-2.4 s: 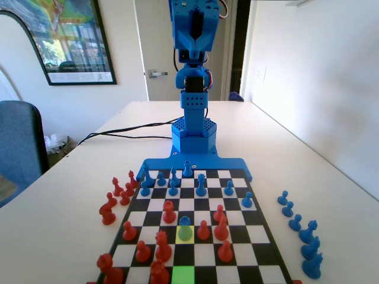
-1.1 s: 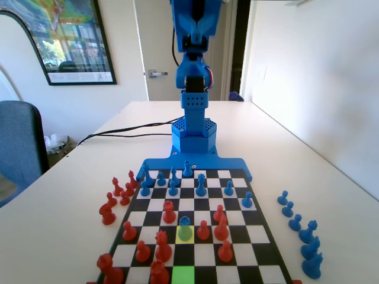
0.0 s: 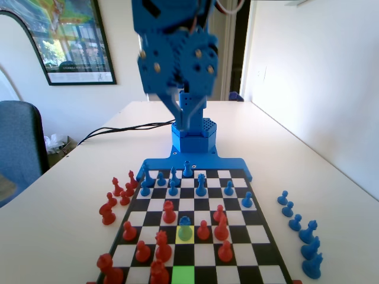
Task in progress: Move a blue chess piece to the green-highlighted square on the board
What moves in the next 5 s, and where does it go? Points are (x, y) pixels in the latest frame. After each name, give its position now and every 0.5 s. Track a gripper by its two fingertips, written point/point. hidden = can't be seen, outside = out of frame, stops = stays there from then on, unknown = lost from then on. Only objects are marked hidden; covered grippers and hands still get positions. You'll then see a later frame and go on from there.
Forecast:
gripper: (181, 172)/(181, 172) (189, 209)/(195, 209) (186, 225)/(196, 225) (175, 245)/(186, 245) (178, 242)/(188, 242) (180, 244)/(190, 244) (183, 244)/(192, 243) (181, 247)/(190, 246) (181, 247)/(190, 247) (181, 247)/(190, 246) (181, 250)/(189, 250)

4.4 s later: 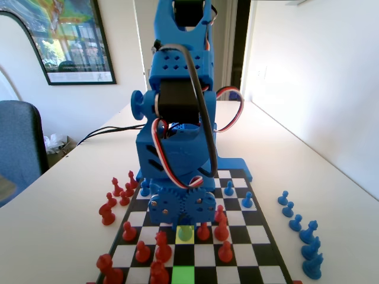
blue chess rook: (185, 229) (185, 227) (184, 226) (185, 228) (185, 256) (182, 271) (183, 273) (182, 274) hidden hidden (181, 273)
gripper: (181, 247)/(190, 246) (181, 250)/(190, 250) (180, 254)/(185, 254) (183, 253)/(188, 254) outside outside outside outside outside outside outside

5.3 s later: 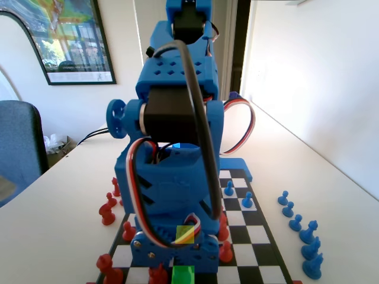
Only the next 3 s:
gripper: outside outside (191, 231)/(192, 231) (196, 153)/(196, 153) (195, 82)/(195, 82) (199, 58)/(200, 58) (195, 74)/(195, 74)

